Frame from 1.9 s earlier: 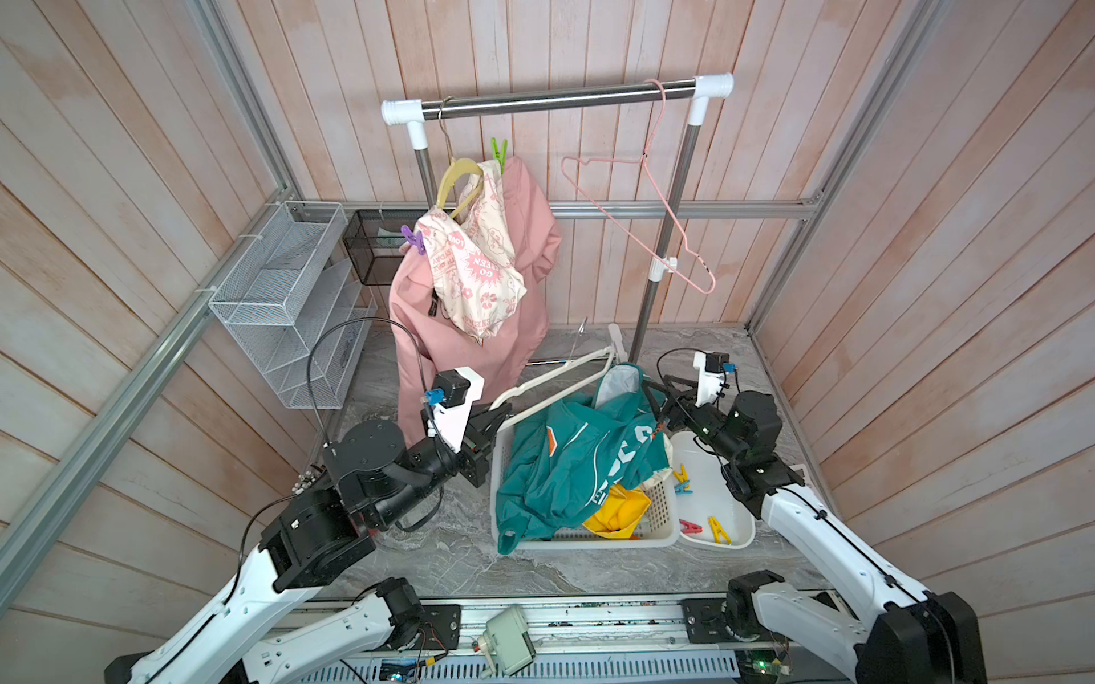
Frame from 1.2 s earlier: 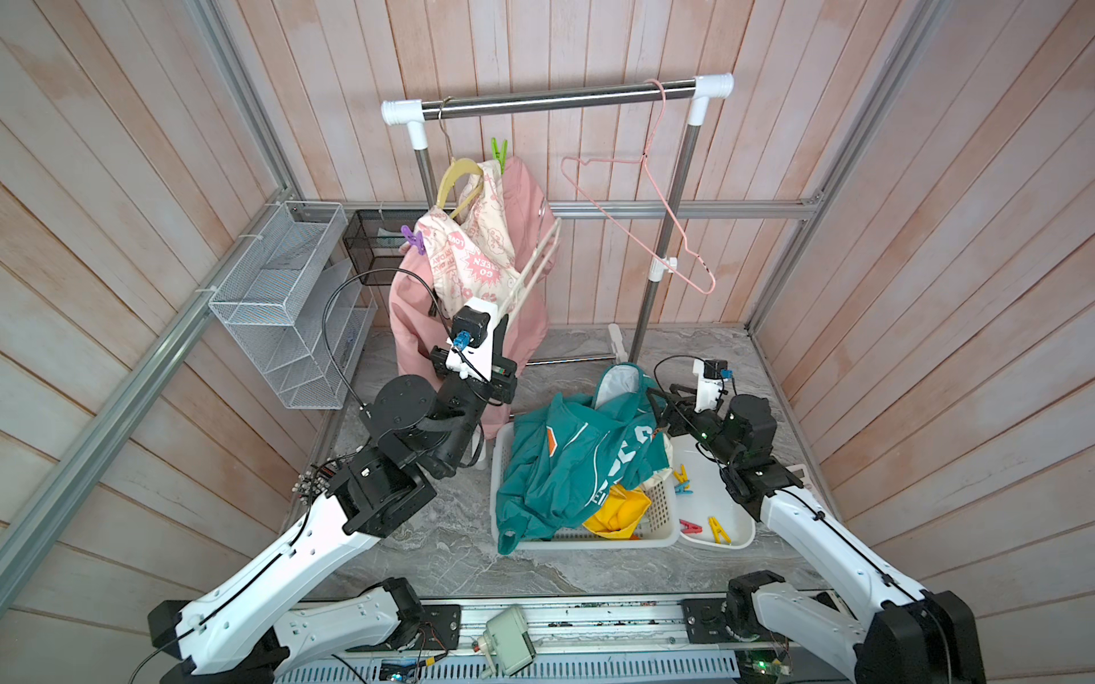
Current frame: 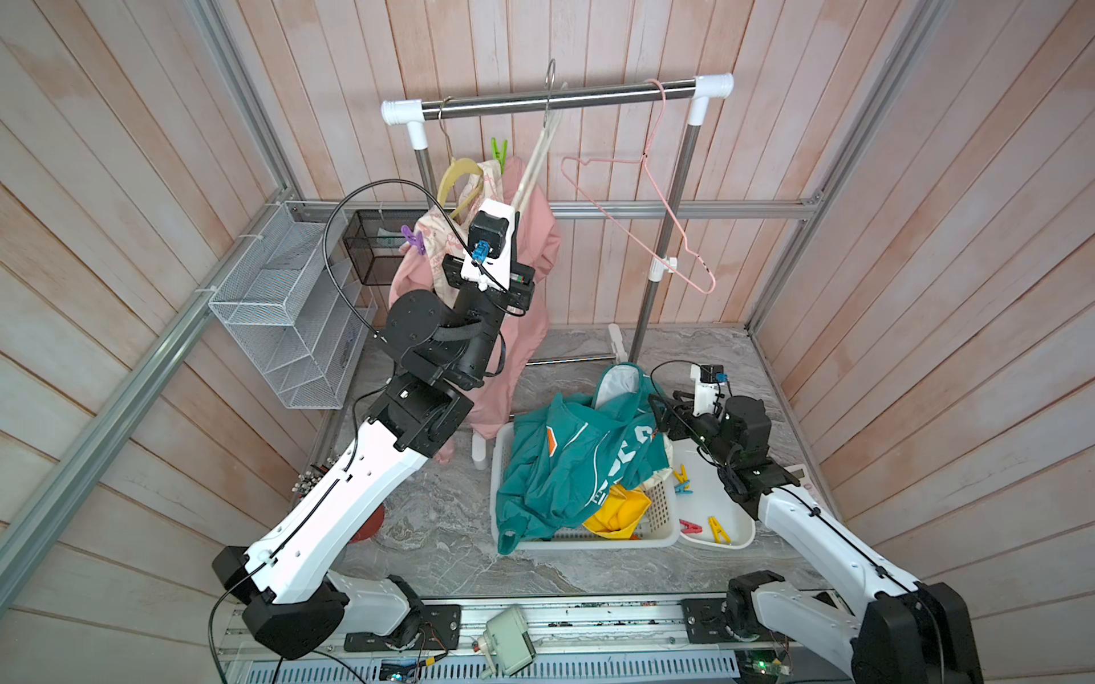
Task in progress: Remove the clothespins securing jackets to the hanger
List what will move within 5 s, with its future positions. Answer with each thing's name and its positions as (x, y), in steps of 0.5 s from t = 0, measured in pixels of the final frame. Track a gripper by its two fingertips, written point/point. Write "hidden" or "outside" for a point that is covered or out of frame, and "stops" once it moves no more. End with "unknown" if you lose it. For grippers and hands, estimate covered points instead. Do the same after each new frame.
cream hanger: (536, 156) (541, 150) (550, 175) (544, 190) (557, 183) (553, 183) (546, 186) stops
robot's left gripper: (514, 214)/(517, 215) (514, 195)/(516, 196) (525, 215)/(527, 216) (526, 277)/(573, 299) (542, 416)/(577, 434) (526, 473)/(552, 481) (517, 476)/(542, 481) (522, 467)/(546, 471) stops
robot's right gripper: (650, 396)/(674, 394) (651, 396)/(675, 393) (658, 394)/(683, 392) (680, 387)/(706, 390) (666, 387)/(682, 395) (642, 390)/(649, 393) (630, 406)/(633, 405) (619, 453)/(620, 453) (611, 474)/(612, 474) (611, 467)/(618, 466) (630, 461)/(651, 451)

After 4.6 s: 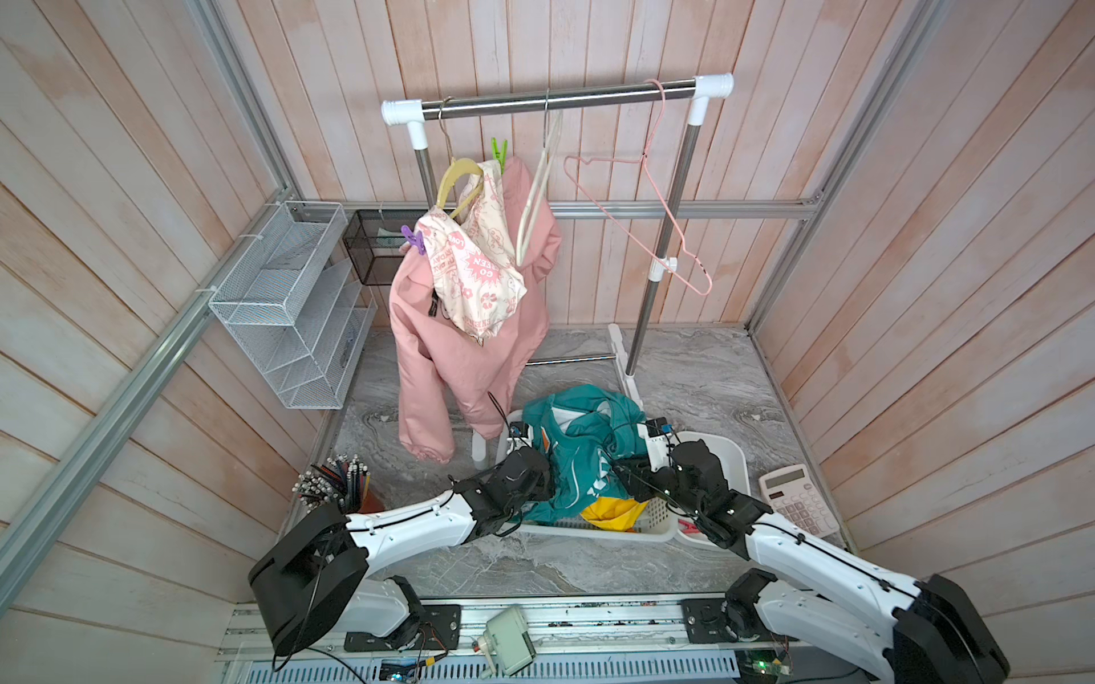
teal jacket: (580, 450) (586, 450) (590, 450) (590, 450) (585, 455) (578, 462) (574, 463) (573, 464) (574, 466) (584, 472) (590, 472)
robot's left gripper: (525, 468)/(552, 468) (526, 468)/(553, 468) (527, 469)/(554, 470) (526, 469)/(554, 470) (525, 469)/(552, 471) (520, 465)/(549, 466) (493, 440)/(528, 436) (523, 403)/(556, 403) (554, 423)/(564, 425) (548, 455)/(552, 456) (550, 457)/(554, 457)
robot's right gripper: (612, 463)/(625, 459) (643, 449)/(666, 440) (650, 391)/(668, 391) (601, 392)/(613, 389) (583, 441)/(587, 437) (588, 464)/(591, 463) (587, 464)/(589, 463) (588, 463)/(590, 462) (591, 462)/(593, 460) (596, 455)/(610, 449) (598, 421)/(616, 414)

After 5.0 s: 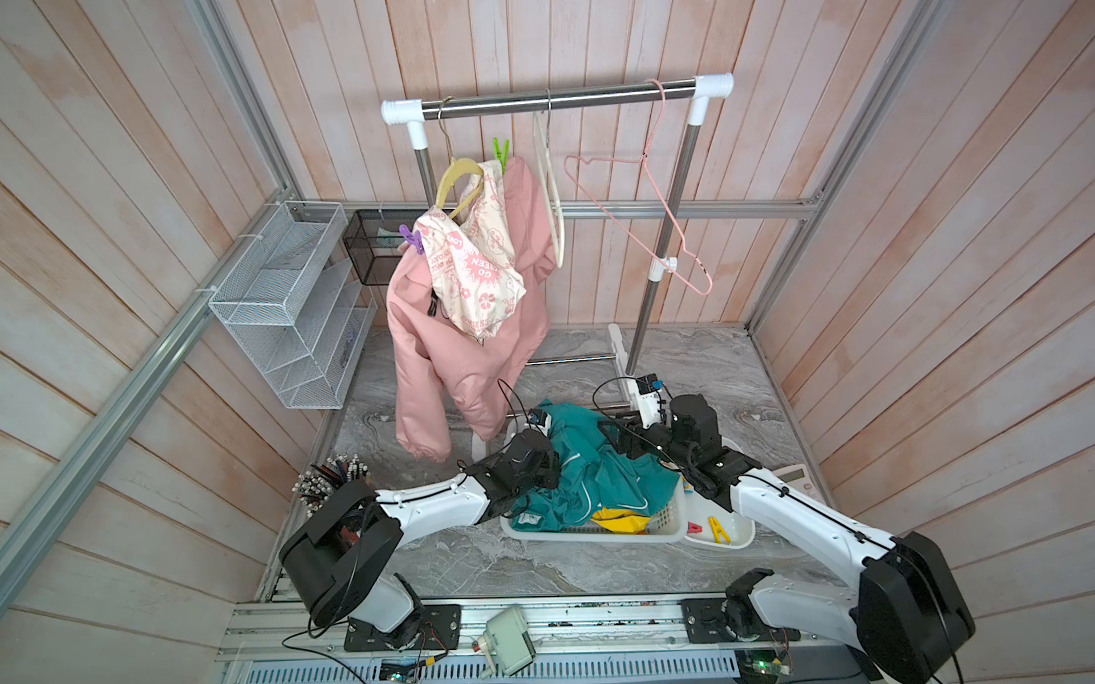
robot's left gripper: (550, 457)/(554, 458) (550, 457)/(554, 458) (534, 455)/(556, 459) (504, 429)/(538, 431) (455, 386)/(497, 386) (403, 344)/(457, 346) (342, 309)/(416, 307) (338, 285)/(409, 287) (384, 278)/(420, 283) (415, 277)/(429, 279) (430, 281)/(431, 282)
robot's right gripper: (598, 423)/(616, 416) (570, 398)/(586, 392) (563, 439)/(570, 434) (566, 455)/(571, 451) (566, 446)/(572, 442) (563, 449)/(573, 439) (564, 448)/(578, 434) (565, 441)/(582, 424) (570, 442)/(588, 425) (575, 438)/(593, 421) (585, 433)/(604, 417)

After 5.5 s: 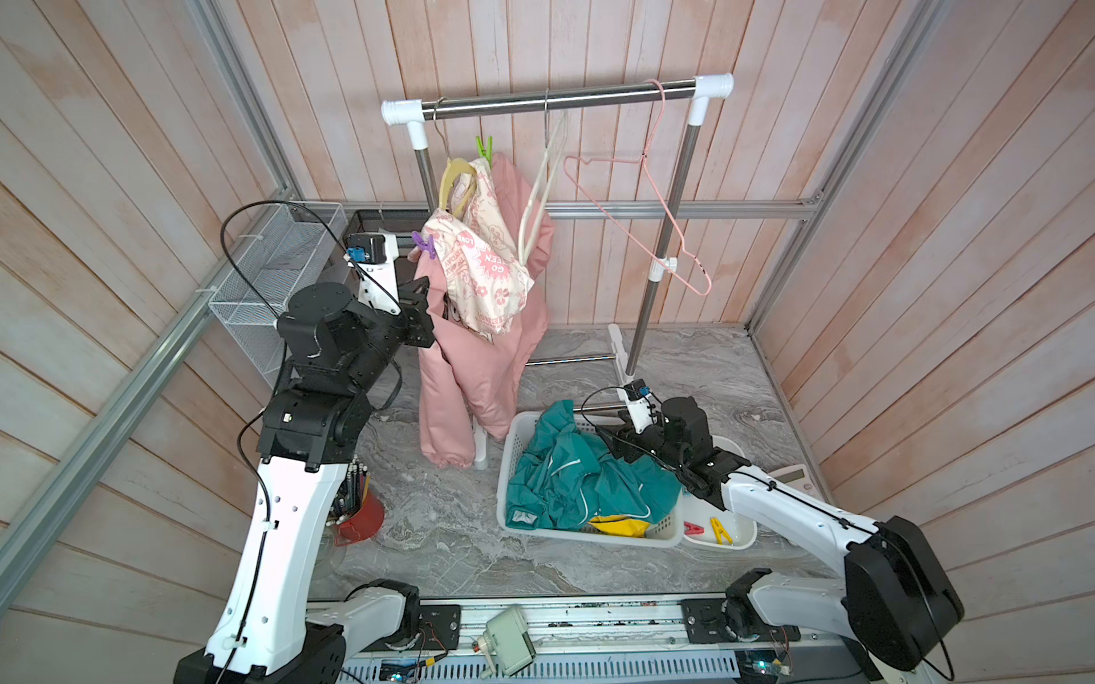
pink jacket with floral lining: (481, 306) (477, 294) (471, 294) (459, 330) (459, 361) (466, 374) (473, 387) (481, 400) (510, 412) (538, 423) (562, 434)
yellow hanger: (459, 188) (452, 173) (440, 166) (424, 200) (426, 231) (438, 246) (450, 262) (462, 277) (505, 298) (547, 319) (584, 337)
purple clothespin: (423, 245) (416, 233) (397, 236) (380, 272) (376, 304) (388, 316) (400, 328) (412, 340) (449, 351) (486, 362) (519, 371)
green clothespin: (484, 150) (477, 130) (472, 125) (459, 150) (464, 181) (478, 198) (492, 214) (506, 231) (555, 258) (603, 286) (643, 310)
robot's left gripper: (424, 280)/(426, 280) (419, 271)/(421, 271) (403, 277)/(405, 278) (386, 315)/(388, 315) (386, 348)/(388, 348) (394, 362)/(396, 362) (400, 367)/(402, 368) (418, 380)/(419, 381) (450, 387)/(451, 388) (475, 398)/(476, 399) (520, 404)/(520, 405)
robot's right gripper: (596, 428)/(618, 415) (597, 425)/(619, 413) (606, 419)/(629, 407) (612, 386)/(637, 373) (589, 354)/(612, 338) (566, 325)/(586, 305) (533, 326)/(550, 302) (550, 347)/(550, 347) (597, 389)/(597, 389) (629, 422)/(629, 421) (632, 445)/(651, 434)

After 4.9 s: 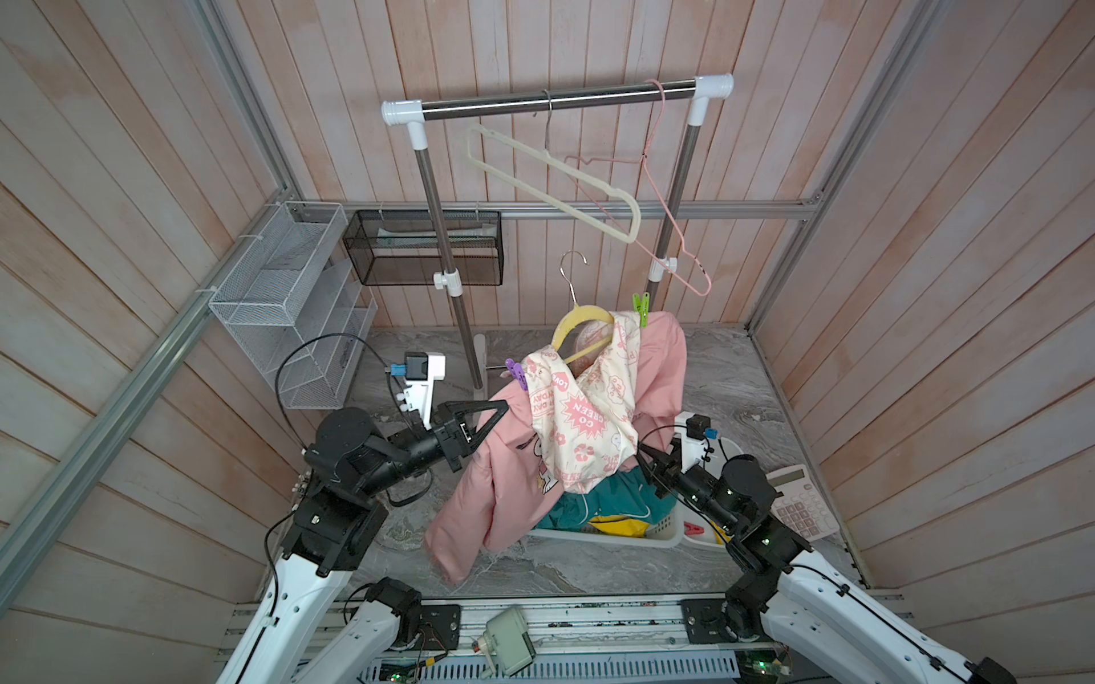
pink jacket with floral lining: (561, 433) (564, 440) (568, 446) (571, 450) (578, 445) (589, 438) (594, 426) (595, 434) (593, 441) stops
yellow hanger: (582, 335) (596, 343) (608, 348) (618, 351) (626, 352) (638, 354) (638, 338) (641, 357) (635, 370) (613, 362) (601, 354)
purple clothespin: (515, 371) (534, 372) (552, 372) (568, 371) (580, 373) (595, 376) (591, 368) (589, 388) (582, 405) (565, 403) (556, 398)
green clothespin: (642, 308) (649, 321) (655, 330) (657, 335) (662, 337) (671, 333) (676, 316) (683, 335) (679, 346) (656, 331) (642, 320)
robot's left gripper: (506, 403)/(507, 404) (527, 402)/(528, 403) (539, 398)/(540, 398) (555, 395)/(556, 396) (568, 397)/(569, 397) (586, 401)/(587, 402) (581, 395)/(583, 395) (581, 409)/(582, 410) (564, 440)/(565, 441) (548, 434)/(549, 435) (546, 420)/(548, 421)
robot's right gripper: (631, 441)/(644, 434) (653, 449)/(676, 440) (618, 482)/(635, 465) (537, 519)/(558, 496) (499, 510)/(526, 494) (510, 487)/(525, 485) (550, 479)/(551, 479) (585, 469)/(586, 469) (599, 473)/(600, 473) (587, 484)/(609, 481) (572, 497)/(599, 490)

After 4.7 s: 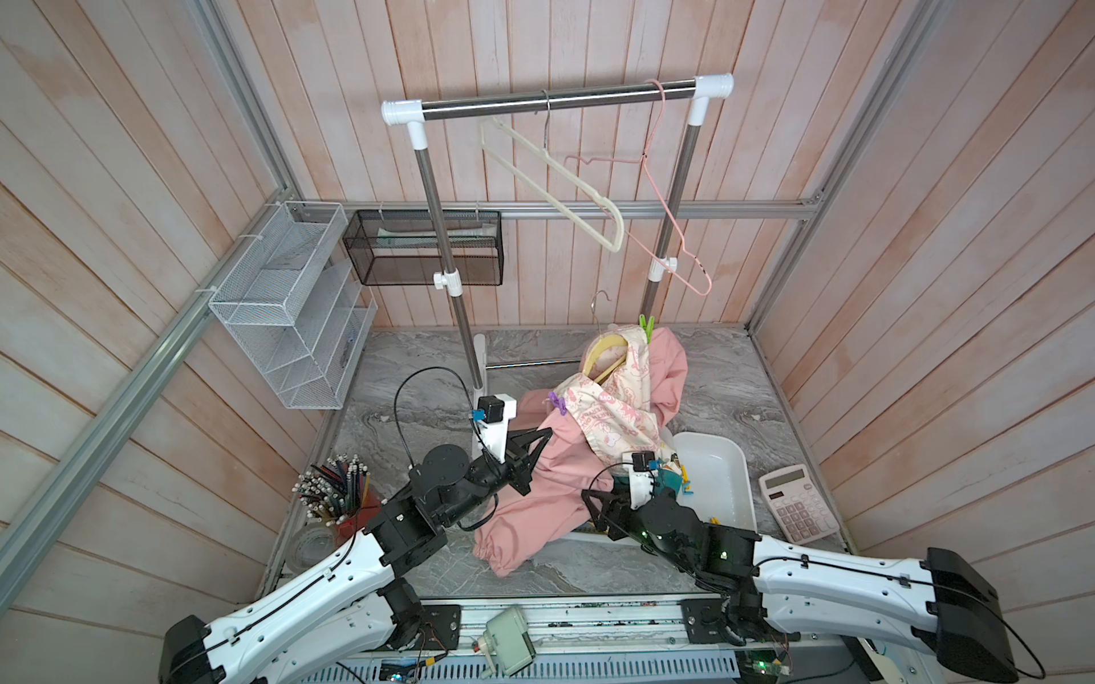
yellow hanger: (604, 359) (600, 351) (595, 342) (599, 348) (600, 364) (600, 383) (600, 387) (600, 387) (612, 396) (628, 406) (630, 405)
purple clothespin: (558, 402) (555, 395) (552, 389) (554, 394) (554, 409) (554, 428) (553, 434) (553, 435) (565, 444) (579, 455) (582, 455)
green clothespin: (647, 325) (640, 316) (632, 308) (638, 313) (644, 326) (645, 345) (644, 347) (645, 346) (647, 347) hidden hidden
robot's left gripper: (549, 429)/(550, 430) (546, 417)/(547, 417) (547, 415)/(548, 416) (547, 424)/(548, 424) (544, 438)/(546, 438) (544, 452)/(546, 453) (540, 460)/(541, 461) (542, 460)/(543, 461) (553, 466)/(554, 467) stops
robot's right gripper: (584, 491)/(608, 486) (569, 502)/(596, 498) (573, 499)/(573, 499) (608, 465)/(608, 465) (617, 455)/(618, 455) (613, 465)/(627, 465) (633, 471)/(655, 470) (679, 406)/(712, 407) (695, 358)/(712, 364) (695, 369)/(705, 377) (656, 393)/(665, 397)

